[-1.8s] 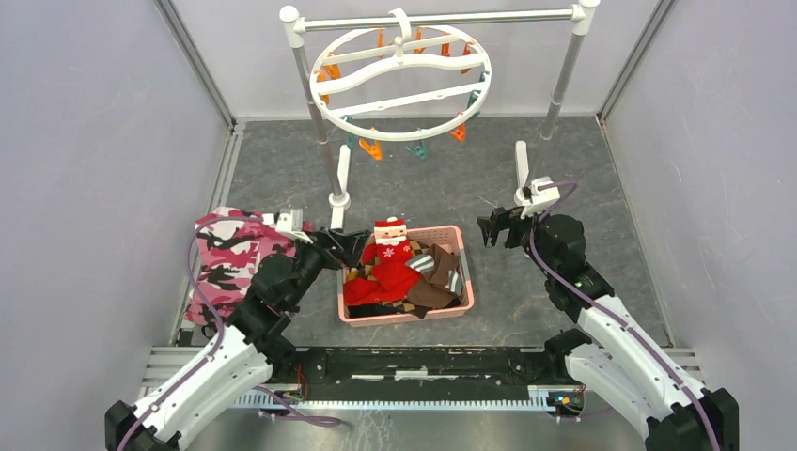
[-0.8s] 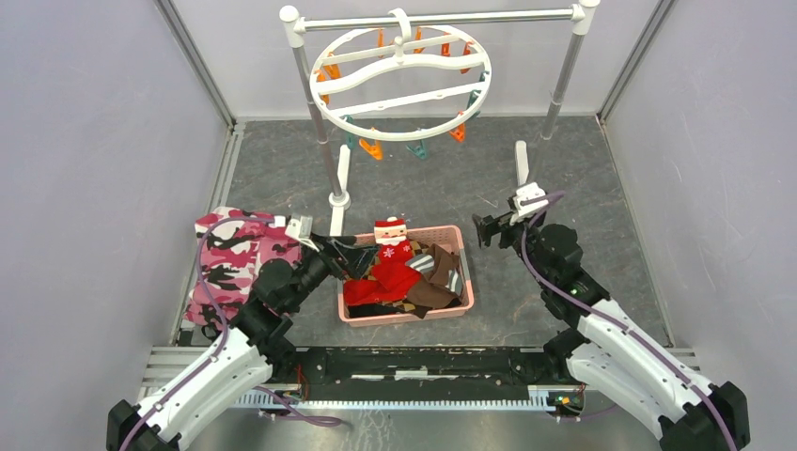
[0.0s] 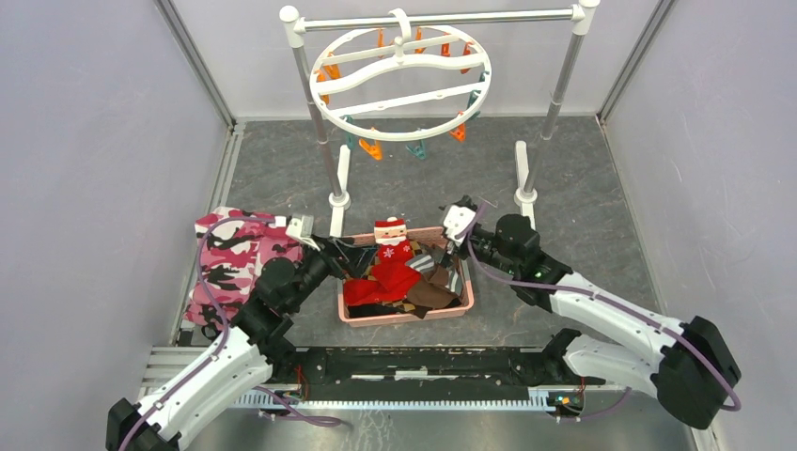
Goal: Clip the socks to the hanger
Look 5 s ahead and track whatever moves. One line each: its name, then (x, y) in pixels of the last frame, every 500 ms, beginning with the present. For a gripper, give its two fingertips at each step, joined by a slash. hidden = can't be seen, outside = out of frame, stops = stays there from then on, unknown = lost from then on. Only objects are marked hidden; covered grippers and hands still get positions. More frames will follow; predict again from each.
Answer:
robot's right gripper: (422, 243)/(440, 207) (430, 251)/(444, 215) (459, 205)/(490, 185) (449, 218)/(478, 197) (442, 231)/(464, 202) (414, 258)/(428, 224) (418, 245)/(437, 215) (410, 262)/(420, 243) (411, 274)/(418, 256) (415, 275)/(422, 258) (417, 265)/(420, 258)

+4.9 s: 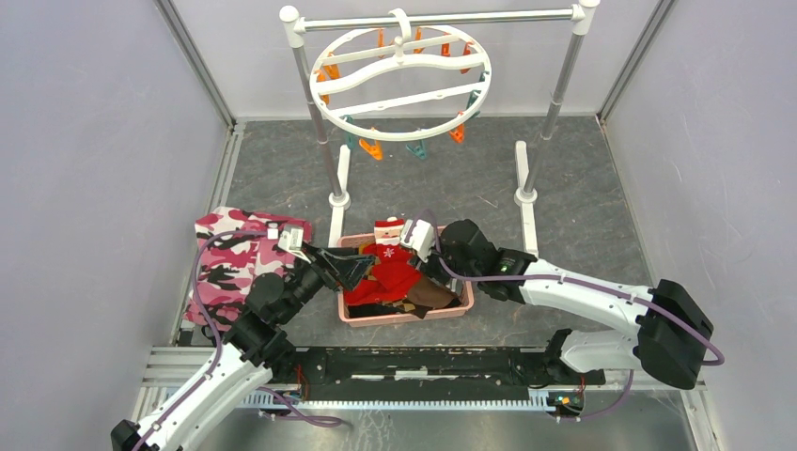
brown sock with striped cuff: (436, 268) (432, 267) (429, 261) (427, 259) (425, 261) (422, 263) (417, 261) (416, 262) (422, 270) stops
robot's left gripper: (354, 249)/(373, 255) (359, 249)/(376, 257) (373, 243)/(386, 264) (385, 245)/(394, 272) (391, 240)/(397, 265) (397, 251)/(398, 262) (386, 247)/(386, 247) (395, 249)/(395, 249) (402, 266)/(402, 266) (400, 264)/(400, 264) (384, 253)/(397, 282)
robot's right gripper: (416, 267)/(420, 257) (419, 248)/(419, 248) (412, 231)/(412, 231) (405, 237)/(405, 237) (401, 242)/(401, 242) (399, 245)/(399, 245) (407, 239)/(413, 222) (407, 253)/(418, 219) (408, 257)/(414, 224) (402, 255)/(402, 247) (407, 243)/(407, 243)

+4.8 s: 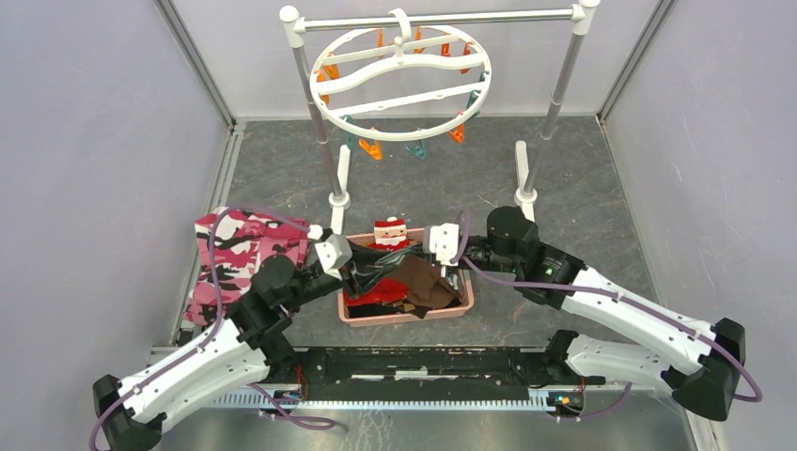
robot's right gripper: (404, 250)/(404, 250) (406, 243)/(406, 243) (405, 243)/(405, 243) (404, 244)/(404, 244) (404, 244)/(404, 244) (421, 234)/(435, 200) (418, 206)/(438, 172) (408, 182)/(431, 151) (402, 172)/(427, 145) (399, 161)/(424, 138) (396, 151)/(421, 131)

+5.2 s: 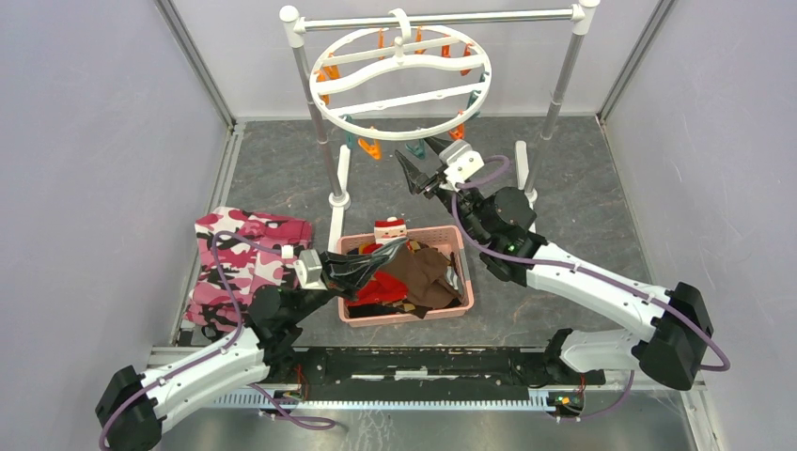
brown sock with striped cuff: (417, 263) (418, 253) (418, 242) (418, 234) (418, 231) (417, 223) (418, 217) (418, 214) (417, 213) (416, 222) (413, 223)
robot's left gripper: (388, 254)/(388, 254) (388, 253)/(388, 253) (402, 227)/(402, 227) (406, 200)/(406, 200) (406, 199)/(406, 199) (406, 194)/(406, 194) (407, 186)/(407, 186) (406, 179)/(406, 179) (403, 175)/(403, 175) (405, 199)/(405, 199) (390, 196)/(390, 196)
robot's right gripper: (396, 149)/(420, 131) (403, 143)/(414, 135) (401, 146)/(410, 139) (397, 148)/(405, 141) stops

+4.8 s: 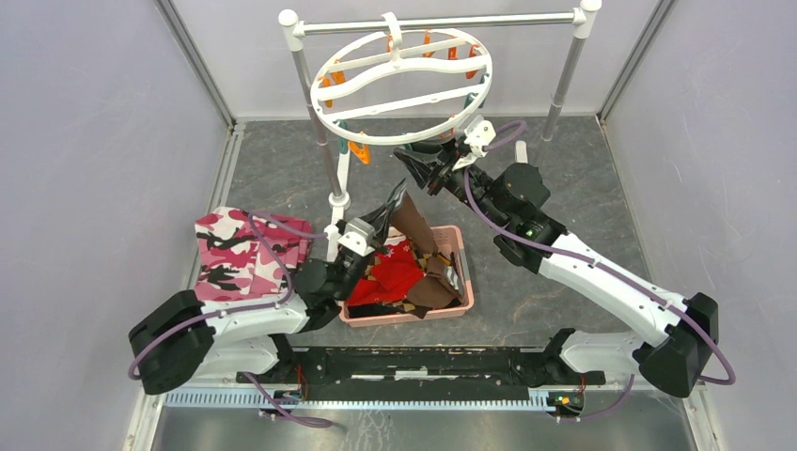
brown sock with striped cuff: (415, 224) (409, 221) (401, 219) (397, 218) (400, 218) (404, 215) (407, 212) (407, 212) (406, 212) (409, 214) (411, 223)
robot's left gripper: (394, 199)/(394, 199) (404, 197)/(404, 197) (385, 181)/(385, 181) (397, 194)/(397, 194) (405, 187)/(405, 187) (398, 181)/(398, 181) stops

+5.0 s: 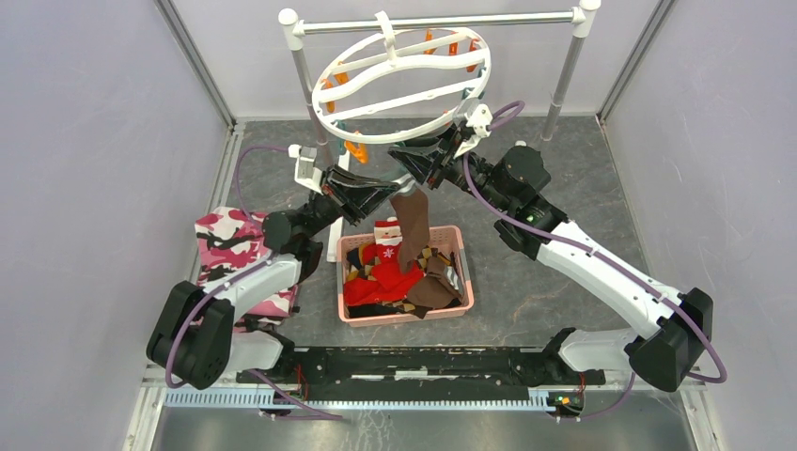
brown sock with striped cuff: (411, 223) (412, 223) (411, 223) (409, 223) (405, 223) (400, 227) (396, 231) (397, 234) (402, 239) (402, 239) (416, 217)
robot's left gripper: (399, 183)/(399, 183) (406, 179)/(406, 179) (407, 181)/(407, 181) (406, 180)/(406, 180) (403, 179)/(403, 179) (394, 199)/(394, 199) (387, 211)/(387, 211) (385, 220)/(385, 220) (393, 227)/(393, 227) (395, 222)/(395, 222) (347, 180)/(369, 193)
robot's right gripper: (390, 148)/(395, 141) (387, 150)/(392, 142) (384, 151)/(389, 143) (385, 151)/(390, 143) (386, 151)/(390, 143) (381, 168)/(398, 140) (400, 196)/(421, 160) (416, 240)/(432, 201) (406, 241)/(417, 204) (405, 219)/(405, 219) (429, 187)/(429, 187)

